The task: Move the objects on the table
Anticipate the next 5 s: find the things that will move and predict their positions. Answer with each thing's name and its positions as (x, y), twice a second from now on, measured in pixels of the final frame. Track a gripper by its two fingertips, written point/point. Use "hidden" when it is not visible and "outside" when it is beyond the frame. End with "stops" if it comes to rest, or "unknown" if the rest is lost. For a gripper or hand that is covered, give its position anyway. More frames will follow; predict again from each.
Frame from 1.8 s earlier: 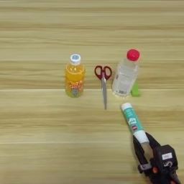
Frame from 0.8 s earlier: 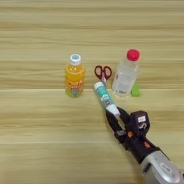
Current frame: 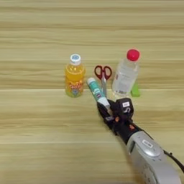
black robot gripper: (97, 102)/(107, 99) (93, 101)/(109, 95) (89, 99)/(111, 91) (86, 96)/(112, 86) (93, 90)/(124, 80) (108, 83)/(140, 79) (112, 83)/(142, 80) (113, 79)/(142, 77) (114, 74)/(142, 71) (112, 74)/(140, 72) (114, 75)/(138, 74)

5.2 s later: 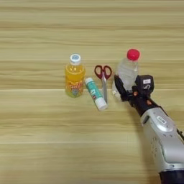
clear water bottle with red cap: (126, 74) (127, 74) (148, 62) (166, 65) (169, 67) (167, 69) (165, 71) stops
black robot gripper: (115, 75)/(138, 75) (117, 74)/(139, 75) (136, 61)/(161, 65) (155, 63)/(177, 67) (156, 65)/(180, 68) (153, 66)/(179, 69) (149, 66)/(178, 69) (150, 68)/(179, 71) (154, 79)/(183, 85) (150, 98)/(181, 104) (135, 105)/(165, 106)

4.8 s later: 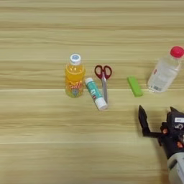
green rectangular block: (135, 86) (135, 86) (135, 86) (135, 86) (135, 86) (134, 86) (131, 87) (128, 87) (127, 87) stops
black robot gripper: (140, 105)/(170, 107) (127, 104)/(156, 104) (121, 101)/(147, 101) (121, 94)/(146, 93) (122, 89)/(145, 87) (125, 89)/(141, 87) (123, 90)/(139, 89) (122, 92)/(137, 90) (120, 92)/(138, 88) (114, 93)/(138, 86) (107, 97)/(132, 87)

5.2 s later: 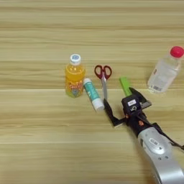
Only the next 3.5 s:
teal and white glue stick: (94, 95) (92, 95) (90, 96) stops
black robot gripper: (104, 99)/(129, 87) (100, 100)/(125, 88) (96, 101)/(120, 88) (97, 96)/(122, 83) (86, 92)/(111, 79) (73, 91)/(97, 77) (65, 89)/(90, 74) (60, 88)/(85, 73)

